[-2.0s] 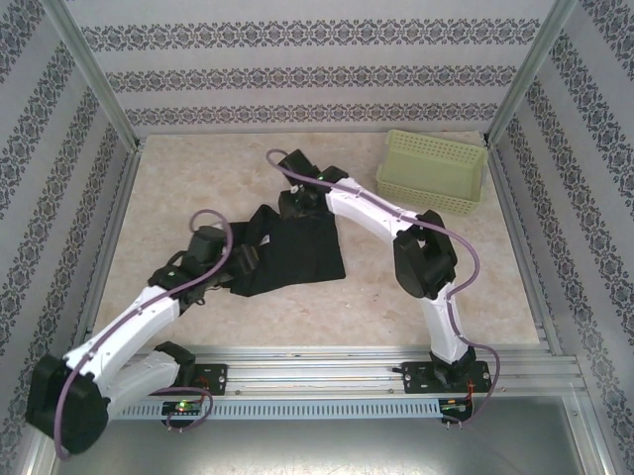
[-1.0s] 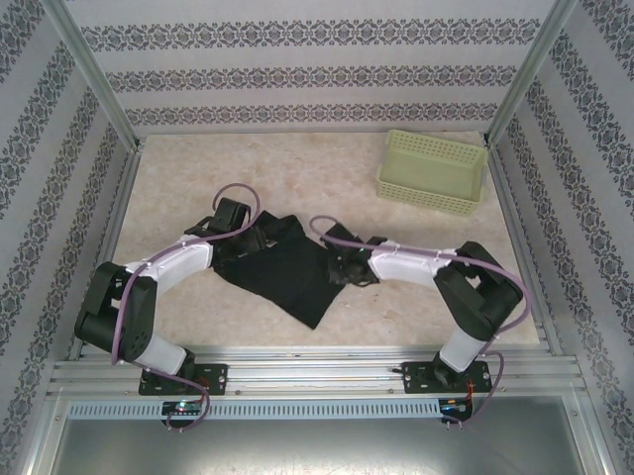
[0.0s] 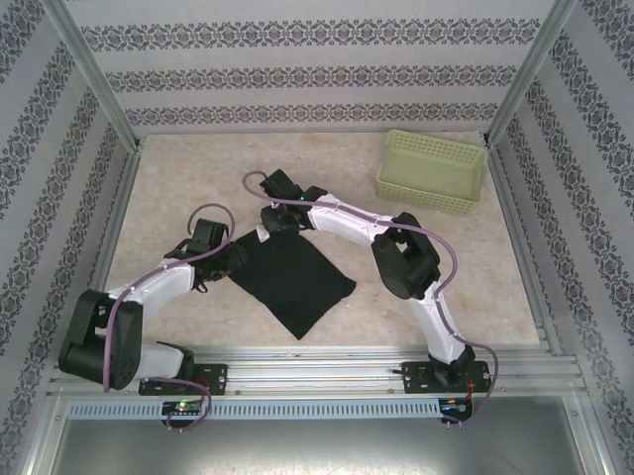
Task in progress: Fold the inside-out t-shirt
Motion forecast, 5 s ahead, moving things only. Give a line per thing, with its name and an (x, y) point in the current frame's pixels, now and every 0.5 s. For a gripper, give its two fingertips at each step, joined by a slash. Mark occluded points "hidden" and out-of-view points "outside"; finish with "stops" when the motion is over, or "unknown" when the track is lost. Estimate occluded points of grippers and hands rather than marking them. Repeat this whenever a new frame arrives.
black t-shirt: (291, 277) (289, 272) (290, 273) (291, 275) (290, 278) (287, 284) (285, 276) (283, 258) (280, 239) (278, 244) (279, 247)
robot's left gripper: (226, 265)/(240, 257) (230, 231)/(246, 223) (232, 263)/(249, 253) (235, 263)/(248, 254) (236, 261)/(248, 253) (251, 250)/(254, 248) (256, 228)/(257, 227) (243, 158)/(244, 157) (248, 230)/(249, 229) (240, 239)/(241, 238) (236, 240)/(244, 234)
robot's right gripper: (271, 220)/(282, 217) (287, 214)/(307, 208) (298, 229)/(322, 224) (278, 228)/(301, 222) (276, 239)/(288, 236) (288, 245)/(292, 245) (308, 234)/(310, 234) (306, 170)/(307, 170) (306, 227)/(308, 227) stops

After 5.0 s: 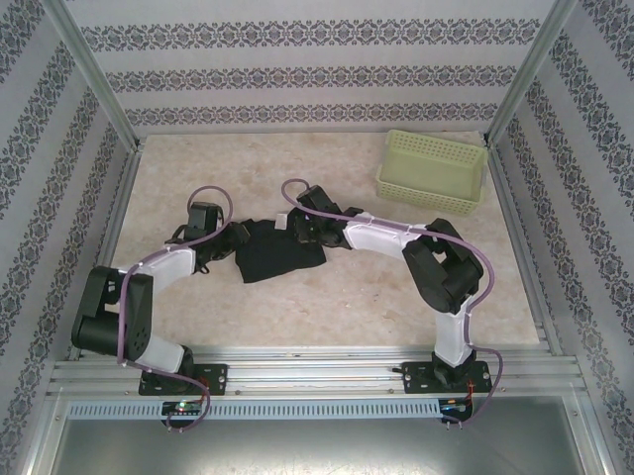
black t-shirt: (279, 247) (279, 247) (279, 247) (279, 247) (279, 247) (286, 223) (294, 193) (302, 163) (307, 159) (251, 162) (195, 164)
robot's left gripper: (236, 240)/(244, 234) (209, 238)/(228, 224) (237, 243)/(261, 236) (242, 254)/(260, 248) (256, 248)/(283, 247) (266, 248)/(296, 254) (256, 207)/(285, 214) (291, 168)/(318, 174) (294, 164)/(320, 170) (231, 167)/(259, 171) (181, 169)/(210, 175)
robot's right gripper: (302, 228)/(305, 228) (311, 210)/(338, 209) (308, 229)/(333, 226) (306, 248)/(322, 247) (325, 233)/(352, 232) (350, 251)/(380, 251) (362, 247)/(392, 250) (368, 248)/(398, 252) (375, 249)/(405, 254) (379, 253)/(409, 259) (382, 257)/(412, 263)

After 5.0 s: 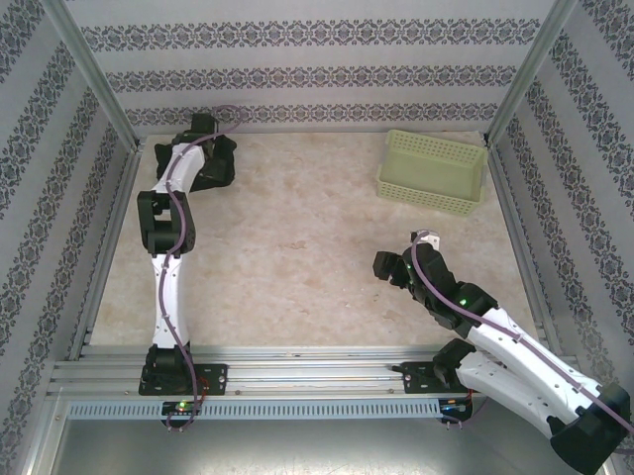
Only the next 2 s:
black t-shirt: (195, 164) (184, 165) stops
robot's left gripper: (182, 169)/(211, 175) (161, 164)/(194, 170) (163, 184)/(201, 178) (153, 233)/(188, 223) (179, 226)/(213, 223)
robot's right gripper: (382, 257)/(412, 263) (381, 260)/(412, 266) (397, 245)/(434, 251) (418, 226)/(455, 229) (422, 221)/(458, 225)

